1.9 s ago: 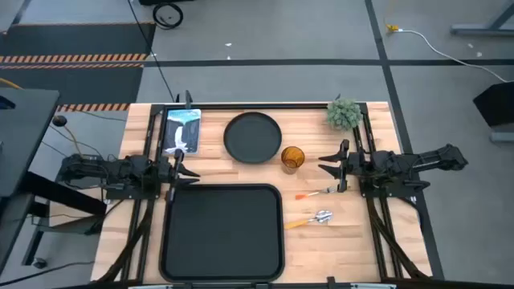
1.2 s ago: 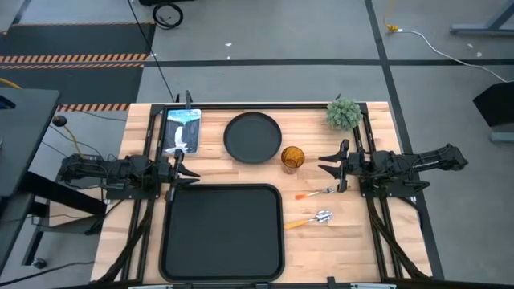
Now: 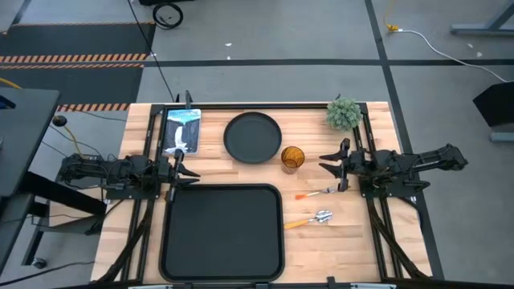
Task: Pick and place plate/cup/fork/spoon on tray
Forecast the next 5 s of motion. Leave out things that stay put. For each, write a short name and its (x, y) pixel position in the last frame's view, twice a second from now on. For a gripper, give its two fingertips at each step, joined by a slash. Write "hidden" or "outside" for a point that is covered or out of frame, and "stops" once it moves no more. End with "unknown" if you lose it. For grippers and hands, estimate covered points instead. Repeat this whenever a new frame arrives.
amber cup: (292, 160) (292, 160) (292, 160) (292, 160) (292, 160) hidden hidden hidden hidden (287, 163) (275, 190)
right gripper: (319, 157)/(319, 164) (330, 145)/(331, 152) (318, 151)/(318, 159) (307, 157)/(305, 167) (296, 159)/(295, 172) (291, 156)/(291, 172) (291, 155)/(291, 172) (292, 156)/(292, 171) (292, 157)/(292, 169) (288, 159)/(288, 173) (274, 185)/(278, 199)

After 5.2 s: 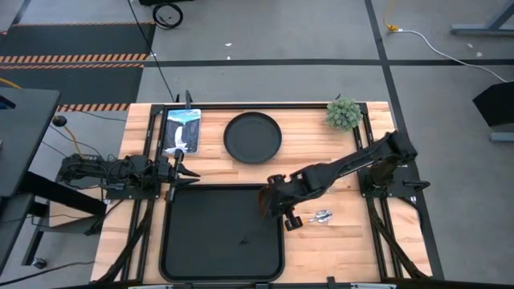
round black plate: (252, 137) (252, 137) (252, 137) (252, 137) (252, 137) (252, 137) (256, 133) (263, 131) (265, 127) (252, 146) (240, 175)
right gripper: (269, 196)/(275, 210) (264, 193)/(271, 208) (271, 188)/(278, 205) (289, 157)/(289, 170) (277, 149)/(281, 159) (271, 148)/(276, 156) (273, 148)/(275, 153) (276, 147)/(279, 151) (276, 146)/(279, 150) (270, 165)/(272, 169) (266, 194)/(267, 199)

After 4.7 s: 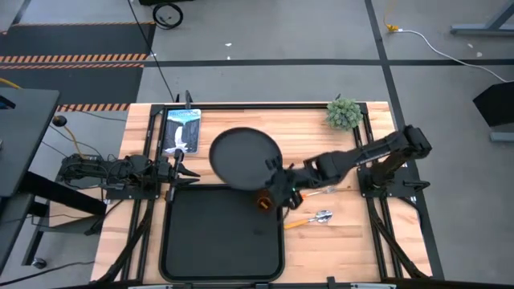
round black plate: (246, 159) (237, 186) (222, 210) (204, 229) (202, 241) (218, 237) (234, 233) (237, 233) (238, 235) (243, 233) (246, 236)
right gripper: (267, 178)/(270, 182) (265, 205)/(266, 210) (255, 231)/(255, 236) (238, 253)/(237, 257) (239, 263)/(238, 268) (249, 256)/(249, 261) (258, 250)/(260, 254) (261, 249)/(263, 253) (262, 250)/(264, 254) (264, 250)/(267, 254) (266, 247)/(272, 258)

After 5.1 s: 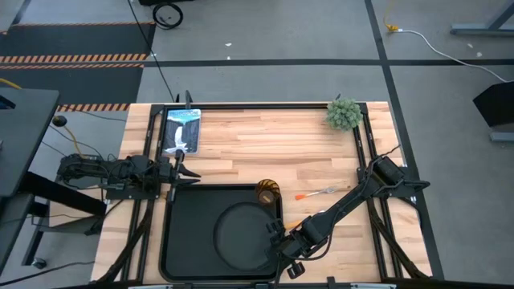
fork with orange handle: (316, 193) (316, 193) hidden hidden (316, 193) (316, 193) (316, 193) hidden hidden (300, 173) (286, 184)
left gripper: (202, 177)/(201, 180) (202, 177)/(201, 180) (202, 177)/(201, 180) (202, 177)/(201, 180) (201, 176)/(200, 180) (200, 175)/(199, 179) (200, 174)/(199, 178) (200, 172)/(199, 176) (201, 168)/(200, 171) (209, 168)/(209, 174) (223, 169)/(223, 178)
right gripper: (266, 246)/(273, 258) (277, 238)/(284, 253) (295, 213)/(298, 227) (308, 193)/(308, 207) (311, 188)/(311, 200) (312, 189)/(312, 198) (315, 191)/(315, 196) (317, 187)/(317, 191) (311, 181)/(311, 184) (303, 173)/(303, 176) (289, 182)/(289, 185)

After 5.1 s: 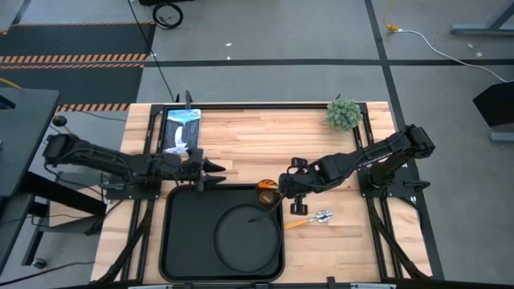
fork with orange handle: (283, 186) (284, 193) (279, 189) (274, 185) (268, 179) (259, 167) (257, 168) (257, 168) (254, 172) (242, 190) (230, 208)
left gripper: (226, 169)/(226, 178) (246, 175)/(243, 187) (248, 174)/(248, 186) (250, 174)/(252, 185) (251, 173)/(255, 183) (248, 170)/(253, 179) (249, 171)/(252, 176) (250, 173)/(251, 174) (247, 177)/(248, 178) (235, 196)/(236, 198) (223, 216)/(225, 218)
right gripper: (286, 185)/(286, 188) (287, 191)/(287, 194) (280, 187)/(281, 191) (274, 184)/(275, 187) (267, 178)/(269, 181) (259, 166)/(261, 169) (257, 168)/(259, 170) (257, 167)/(259, 174) (262, 166)/(259, 187) (277, 163)/(274, 179) (292, 159)/(288, 171)

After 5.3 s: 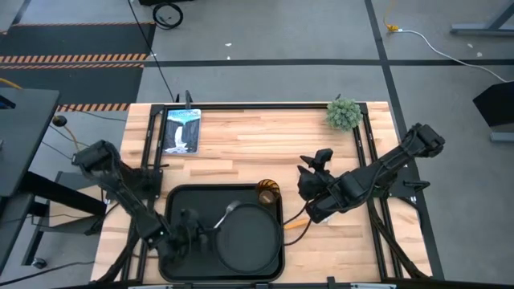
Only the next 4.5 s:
fork with orange handle: (222, 219) (217, 221) (212, 223) (210, 226) (212, 230) stops
left gripper: (216, 228)/(218, 230) (211, 230)/(213, 232) (206, 232)/(208, 233) (202, 233)/(206, 237) (200, 234)/(208, 242) (200, 233)/(209, 246) (202, 232)/(210, 250) (212, 225)/(214, 244) (234, 207)/(229, 222) (222, 200)/(216, 214)
right gripper: (300, 157)/(297, 166) (298, 162)/(295, 172) (295, 168)/(293, 179) (293, 172)/(292, 183) (292, 174)/(292, 184) (292, 175)/(291, 185) (292, 176)/(291, 185) (290, 176)/(290, 186) (288, 179)/(288, 188) (287, 179)/(286, 189)

